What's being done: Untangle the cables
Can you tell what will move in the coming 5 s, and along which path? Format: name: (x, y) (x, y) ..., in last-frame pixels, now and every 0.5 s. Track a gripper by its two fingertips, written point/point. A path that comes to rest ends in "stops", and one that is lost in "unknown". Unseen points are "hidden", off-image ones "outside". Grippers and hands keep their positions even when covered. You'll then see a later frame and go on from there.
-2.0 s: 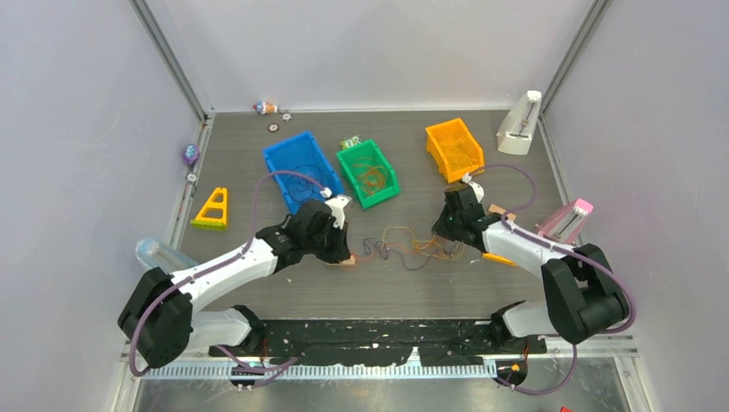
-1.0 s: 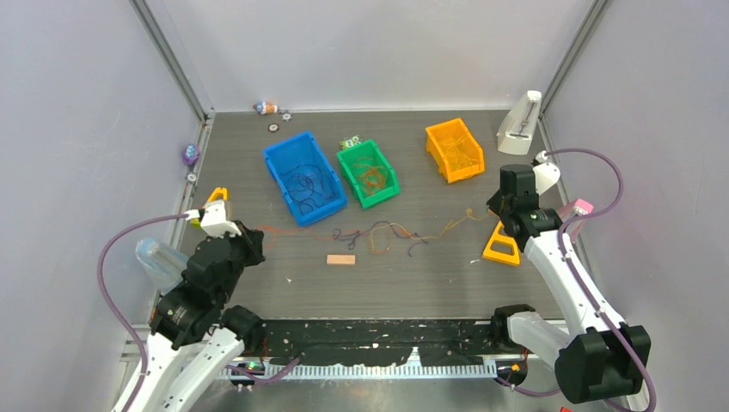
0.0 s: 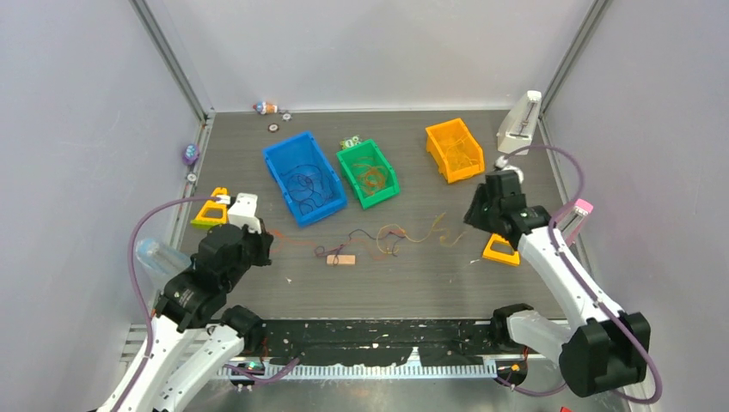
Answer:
yellow cable: (419, 236) (418, 247) (418, 252) (424, 249) (440, 236) (457, 210) (467, 184) (465, 182) (466, 183) (490, 193) (523, 206)
orange cable: (336, 244) (338, 244) (338, 244) (340, 243) (347, 242) (361, 244) (373, 247) (375, 244) (375, 244) (352, 257) (321, 275)
dark purple cable: (360, 244) (359, 244) (359, 244) (359, 244) (368, 243) (386, 243) stops
robot's left gripper: (271, 235)/(272, 235) (271, 233)/(272, 234) (270, 236)/(271, 236) (271, 236)/(272, 237) (271, 237)/(272, 237) (287, 243)/(295, 247) (313, 229)/(339, 248) (359, 222)/(384, 245) (398, 222)/(415, 247) (368, 246)/(369, 247) (311, 248)/(312, 248)
robot's right gripper: (466, 216)/(477, 220) (420, 233)/(451, 235) (420, 226)/(449, 239) (436, 225)/(438, 226) (475, 202)/(476, 202) (488, 165)/(489, 165) (463, 144)/(464, 144) (458, 141)/(459, 140) (457, 144)/(458, 144) (508, 148)/(509, 148) (573, 163)/(574, 164)

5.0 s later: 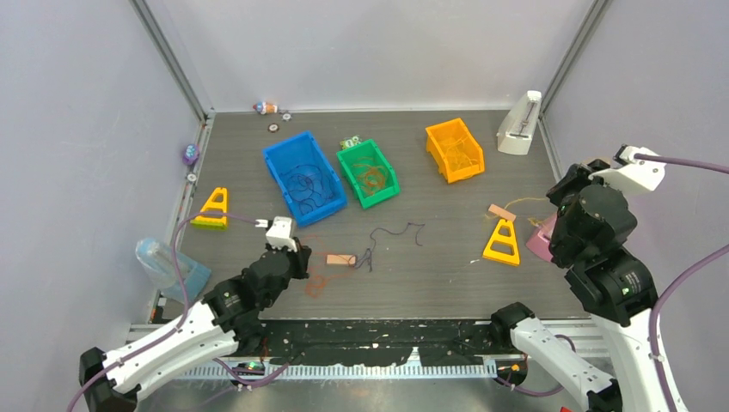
yellow cable: (526, 207) (475, 211) (473, 177) (475, 150) (469, 144) (464, 150) (460, 156) (464, 168) (465, 201) stops
dark purple cable: (384, 242) (379, 249) (379, 249) (379, 249) (379, 249) (379, 249) (379, 249) (378, 250) (374, 253) stops
orange bin: (454, 150) (454, 150) (454, 150) (454, 150) (454, 150) (454, 151) (455, 151) (462, 150) (461, 172) stops
robot's left gripper: (309, 248)/(310, 248) (304, 242)/(305, 242) (312, 246)/(312, 246) (313, 243)/(314, 244) (320, 241)/(321, 241) (322, 241)/(323, 241) (320, 240)/(321, 240) (319, 239)/(320, 239) (315, 240)/(316, 240) stops
robot's right gripper: (573, 164)/(575, 165) (503, 158)/(504, 158) (489, 124)/(490, 124) (480, 100)/(481, 100) (494, 94)/(495, 94) (448, 114)/(449, 114) (459, 143)/(460, 144) (454, 146)/(455, 146) (453, 185)/(454, 185) (461, 151)/(462, 152) (456, 166)/(459, 167)

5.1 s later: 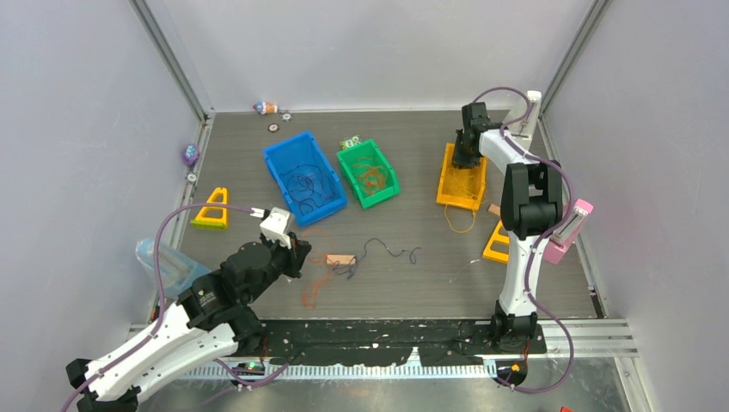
yellow cable: (460, 203) (460, 203) (460, 203) (460, 204) (461, 199) (462, 193) (463, 186) (464, 180) stops
robot's right gripper: (455, 167)/(459, 167) (452, 150)/(482, 158) (452, 197)/(482, 206) (450, 217)/(479, 226) (465, 220)/(465, 221) (469, 175)/(470, 175) (456, 185)/(458, 185) (457, 170)/(476, 173) (467, 151)/(495, 155) (468, 170)/(469, 170) (457, 180)/(462, 181)

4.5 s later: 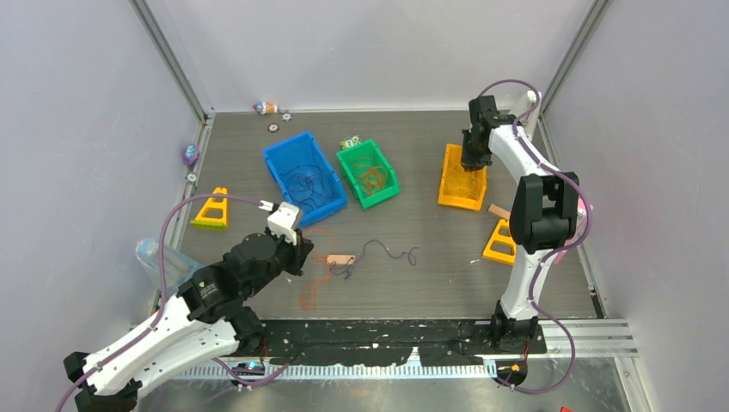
orange cable: (316, 274) (316, 272) (318, 267) (323, 255) (325, 253) (314, 245) (280, 229) (282, 228) (281, 226) (278, 216) (307, 235)
dark purple cable: (372, 256) (372, 257) (367, 259) (365, 262) (365, 262) (366, 264) (350, 267) (344, 266) (342, 261) (389, 225) (396, 244)
robot's left gripper: (312, 243)/(313, 243) (314, 243)/(315, 243) (319, 227)/(320, 228) (325, 218)/(326, 218) (323, 217)/(323, 218) (300, 211)/(301, 211) (261, 202)/(262, 202) (270, 199)/(271, 200) (267, 198)/(269, 199) (217, 199)/(218, 198) (270, 208)/(271, 208)
robot's right gripper: (466, 170)/(467, 170) (455, 180)/(464, 182) (455, 154)/(486, 158) (389, 222)/(416, 214) (380, 257)/(409, 248) (404, 253)/(404, 252) (435, 219)/(466, 219) (379, 273)/(405, 255) (382, 278)/(384, 277) (473, 226)/(475, 227) (445, 234)/(465, 234)

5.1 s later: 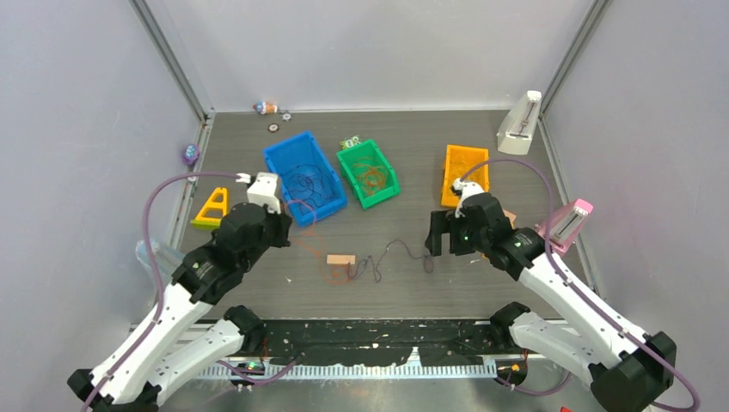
orange cable: (320, 245) (325, 253) (330, 262) (334, 260) (337, 250) (353, 257) (362, 256) (371, 252) (373, 252) (363, 253) (306, 254)
dark purple cable: (391, 258) (386, 263) (367, 264) (372, 253) (390, 232) (404, 226) (401, 223) (401, 218) (401, 218) (410, 213) hidden
robot's left gripper: (289, 217)/(290, 217) (302, 226)/(302, 227) (308, 233)/(309, 234) (312, 238)/(313, 239) (285, 233)/(286, 233) (275, 237)/(306, 241) (302, 225)/(328, 236) (358, 234)/(372, 253) (387, 242)/(393, 251) (372, 230)/(373, 231) (306, 230)/(307, 231)
robot's right gripper: (426, 244)/(457, 239) (377, 270)/(404, 253) (368, 272)/(380, 264) (379, 249)/(380, 249) (405, 229)/(406, 228) (408, 222)/(409, 222) (410, 217)/(411, 216) (410, 213)/(411, 213) (409, 213)/(410, 213) (435, 208)/(437, 208) (475, 221)/(476, 221)

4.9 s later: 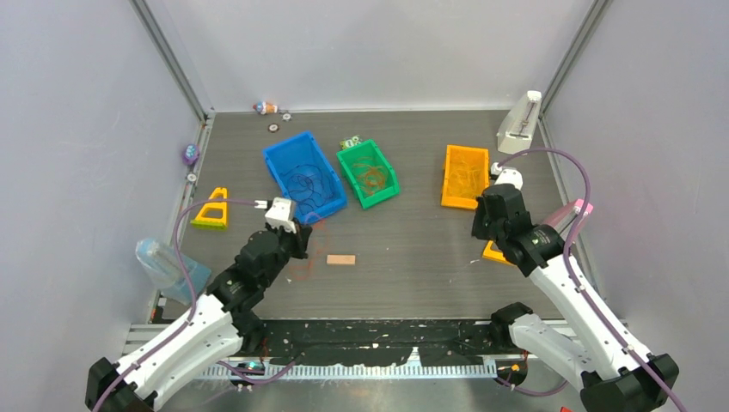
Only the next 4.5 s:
orange cable: (306, 253) (300, 263) (296, 271) (298, 274) (314, 244) (351, 201) (371, 183) (371, 180) (364, 186) (363, 185)
robot's left gripper: (310, 227)/(311, 227) (300, 245)/(301, 245) (283, 262)/(316, 267) (288, 265)/(317, 271) (314, 254)/(315, 254) (365, 182)/(366, 182) (379, 170)/(380, 170) (365, 165)/(367, 164) (355, 172)/(372, 165) (327, 165)/(360, 160)
robot's right gripper: (476, 221)/(477, 222) (441, 226)/(442, 226) (431, 232)/(432, 232) (428, 233)/(429, 233) (429, 233)/(430, 232) (431, 231)/(431, 231) (435, 229)/(436, 228) (436, 229)/(438, 228) (437, 228)/(438, 228) (432, 232)/(433, 232)

